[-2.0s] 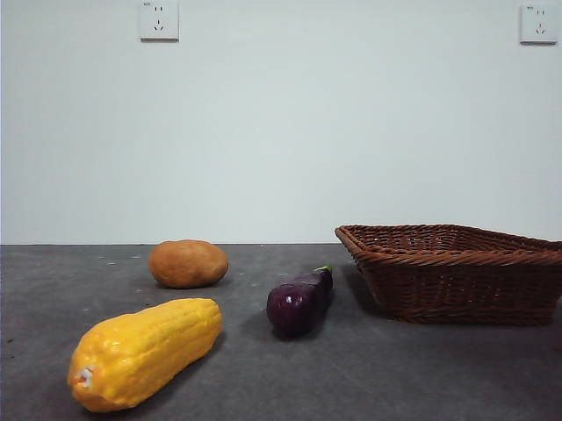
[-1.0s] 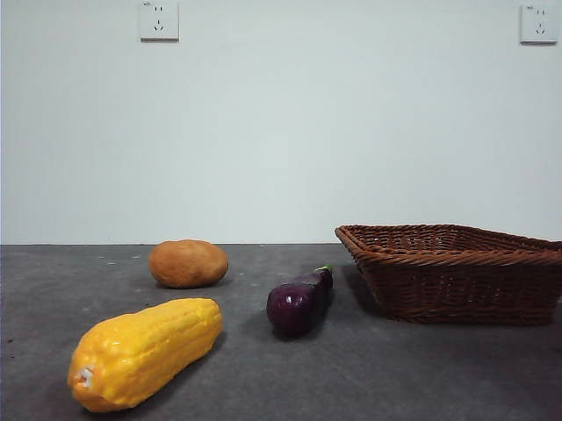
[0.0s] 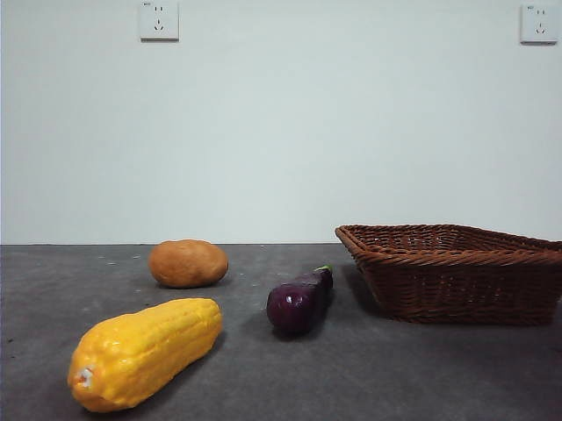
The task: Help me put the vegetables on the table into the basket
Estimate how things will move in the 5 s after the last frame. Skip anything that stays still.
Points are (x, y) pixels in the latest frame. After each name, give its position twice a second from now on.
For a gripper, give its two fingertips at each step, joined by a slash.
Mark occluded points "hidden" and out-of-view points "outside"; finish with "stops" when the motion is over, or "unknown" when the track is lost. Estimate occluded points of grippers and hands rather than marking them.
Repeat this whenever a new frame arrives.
yellow corn cob: (145, 353) (145, 353) (145, 353) (145, 353) (145, 353) (145, 353) (145, 353) (145, 353) (145, 353) (145, 353) (184, 270)
brown wicker basket: (457, 273) (457, 273) (457, 273) (457, 273) (457, 273) (457, 273) (457, 273) (457, 273) (483, 175) (494, 114) (500, 91)
left gripper: outside outside outside (0, 53)/(23, 24) (0, 87)/(57, 58) (0, 129)/(53, 99) (0, 150)/(41, 119) (0, 175)/(45, 144) (82, 229)/(148, 200) (96, 309)/(190, 311) (148, 261)/(235, 273)
right gripper: outside outside outside outside (558, 111)/(560, 140) (508, 155)/(560, 186) (465, 242)/(544, 264) (500, 265)/(513, 268) (543, 158)/(555, 161) outside outside

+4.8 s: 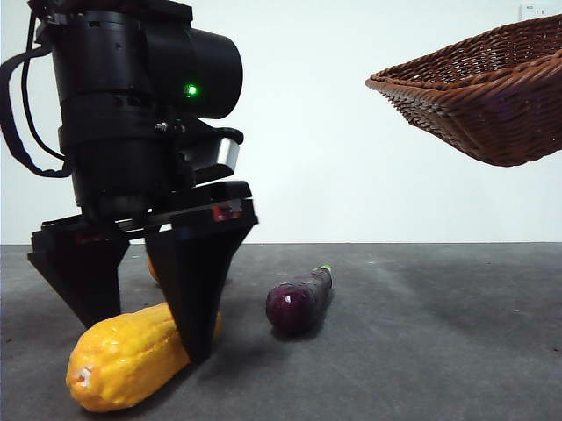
yellow corn cob: (145, 353) (250, 129) (321, 32) (341, 34) (406, 87) (464, 125) (481, 130) (482, 133) (479, 132) (476, 129) (465, 126)
brown potato: (188, 263) (188, 263) (188, 263) (188, 263) (188, 263) (188, 263) (188, 263) (188, 263) (189, 260) (212, 188) (281, 69)
brown wicker basket: (499, 90) (502, 93) (471, 86) (432, 80) (455, 99) (484, 113) (492, 116) (489, 118) (487, 117) (485, 116) (480, 113)
left gripper: (109, 340)/(201, 361) (216, 126)/(294, 122) (298, 42)/(345, 23) (315, 52)/(369, 27) (245, 68)/(314, 36) (180, 121)/(240, 108) (169, 213)/(203, 225) (182, 259)/(209, 268) (184, 255)/(206, 263) (198, 181)/(223, 182) (250, 68)/(297, 47)
right gripper: outside outside (544, 57)/(560, 60) outside outside (555, 81)/(560, 84) outside (560, 101)/(560, 105) (560, 99)/(560, 102) (560, 95)/(560, 98) (557, 88)/(560, 92)

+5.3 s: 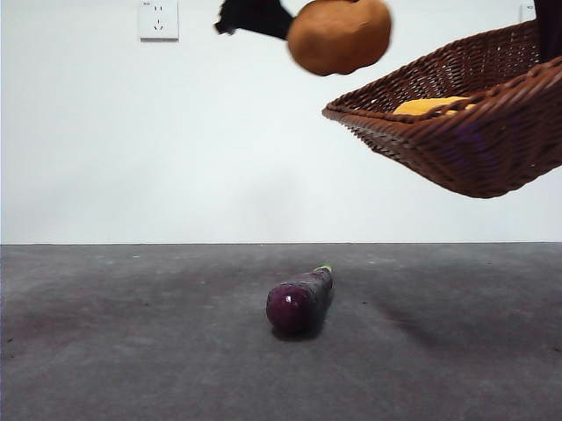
brown potato: (339, 35) (357, 46) hidden (462, 103) (482, 96) (482, 96) (482, 96) (482, 96) (488, 98) stops
brown wicker basket: (468, 109) (444, 85) (448, 87) (505, 121) (515, 117) (515, 117) (515, 117) (515, 117) (519, 120) stops
left gripper: (300, 40)/(360, 2) (323, 44)/(381, 22) (310, 58)/(389, 6) (187, 44)/(260, 22) (222, 122)/(296, 104) (223, 129)/(296, 112) (219, 130)/(291, 113) (238, 180)/(313, 160) (267, 264)/(348, 257) (267, 289)/(339, 287) (273, 293)/(339, 293)
right gripper: (548, 77)/(560, 81) (520, 54)/(534, 57) (522, 53)/(537, 55) outside outside outside outside outside outside outside outside

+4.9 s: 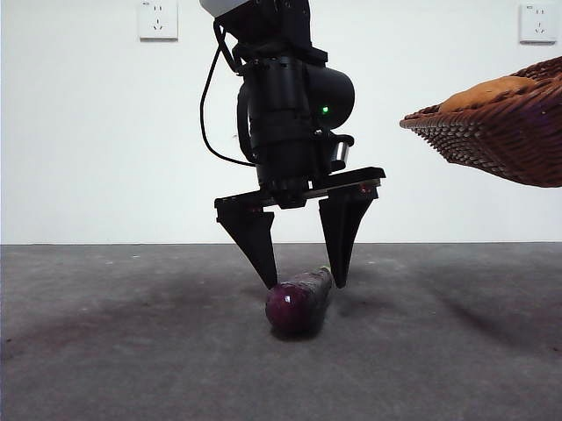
brown potato: (489, 99) (484, 98) (482, 97) (472, 97) hidden hidden hidden (374, 198) (375, 223) (385, 236) (388, 241)
purple eggplant: (299, 302) (299, 302) (291, 224) hidden hidden hidden hidden hidden (420, 235) hidden hidden
brown wicker basket: (521, 121) (517, 119) (515, 118) (507, 116) (471, 85) (451, 66) (452, 106) (444, 220) (440, 247) (446, 262) (449, 268)
left gripper: (273, 289)/(341, 287) (274, 303)/(335, 308) (274, 225)/(321, 232) outside (373, 19)/(421, 0) (381, 38)/(437, 8) outside outside outside outside outside
right gripper: outside outside outside outside outside outside outside (481, 197)/(493, 201) (467, 231)/(485, 237) (465, 245)/(512, 262) (503, 107)/(552, 128)

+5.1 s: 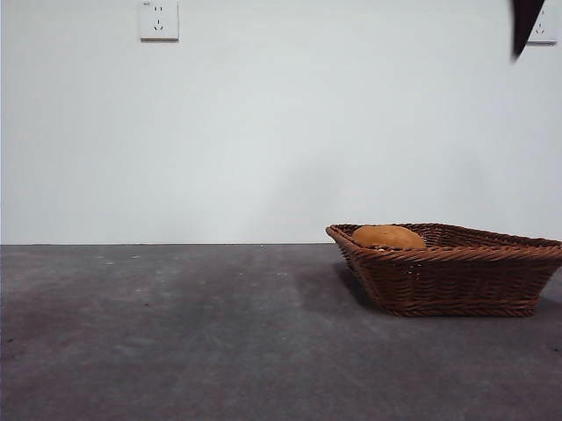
right gripper: (515, 59)/(560, 81) outside outside outside outside (533, 13)/(560, 35) (534, 13)/(560, 35) (535, 14)/(560, 36) outside outside outside

